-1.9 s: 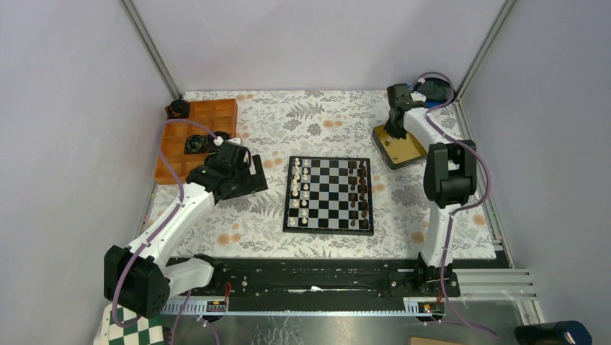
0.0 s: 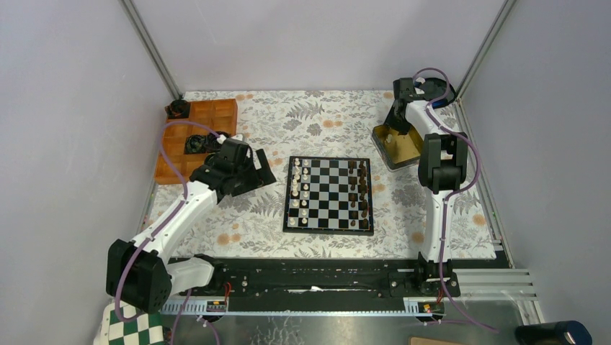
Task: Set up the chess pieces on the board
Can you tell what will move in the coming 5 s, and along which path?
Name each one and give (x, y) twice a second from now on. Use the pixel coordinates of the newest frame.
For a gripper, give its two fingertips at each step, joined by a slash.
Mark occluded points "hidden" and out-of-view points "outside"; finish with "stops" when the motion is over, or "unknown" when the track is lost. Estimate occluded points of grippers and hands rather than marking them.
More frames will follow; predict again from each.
white chess piece: (389, 141) (389, 141) (390, 139) (392, 138) (390, 134) (367, 136) (340, 144) (331, 142) (326, 145) (321, 148) (318, 150)
left gripper: (275, 181)/(263, 185) (276, 180)/(264, 184) (277, 181)/(264, 185) (277, 181)/(265, 185) (280, 178)/(266, 183) (299, 177)/(284, 183) (322, 177)/(309, 182) (327, 174)/(316, 178) (325, 170)/(316, 175) (323, 167)/(315, 172) (321, 165)/(315, 170)
right gripper: (387, 131)/(396, 135) (387, 133)/(395, 137) (388, 135)/(393, 138) (389, 135)/(394, 138) (387, 130)/(393, 133) (364, 131)/(370, 135) (339, 139)/(344, 143) (331, 139)/(334, 142) (326, 142)/(330, 146) (322, 145)/(326, 149) (319, 147)/(322, 151)

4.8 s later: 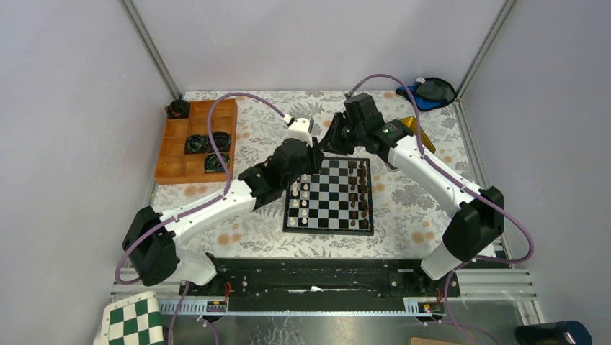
white chess piece: (318, 150) (317, 150) (315, 151) (314, 154) (312, 158) (289, 170) (292, 194) (292, 206) (290, 214) (293, 208) (294, 209)
left gripper: (322, 165)/(315, 170) (320, 166)/(314, 171) (318, 167)/(313, 171) (317, 166)/(313, 170) (315, 164)/(311, 168) (290, 169)/(287, 173) (293, 192)/(291, 196) (292, 203)/(290, 207) (289, 211)/(287, 216) (293, 205)/(291, 210) (295, 207)/(293, 211)
right gripper: (319, 147)/(323, 151) (318, 147)/(322, 151) (316, 147)/(321, 152) (315, 148)/(322, 153) (316, 147)/(326, 152) (331, 138)/(342, 142) (344, 137)/(355, 142) (346, 144)/(357, 148) stops

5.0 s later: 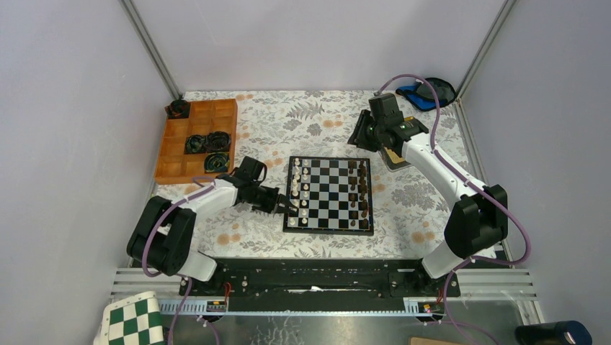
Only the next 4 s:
left gripper: (295, 207)/(293, 212) (296, 209)/(294, 213) (296, 209)/(294, 213) (297, 208)/(294, 214) (297, 205)/(293, 214) (291, 195)/(289, 207) (285, 188)/(280, 201) (270, 152)/(252, 171) (259, 148)/(241, 161)
right gripper: (348, 143)/(359, 148) (347, 144)/(358, 149) (346, 145)/(356, 149) (346, 145)/(356, 150) (345, 145)/(356, 150) (345, 143)/(356, 148) (349, 139)/(361, 144) (361, 137)/(375, 142) (369, 143)/(386, 147)

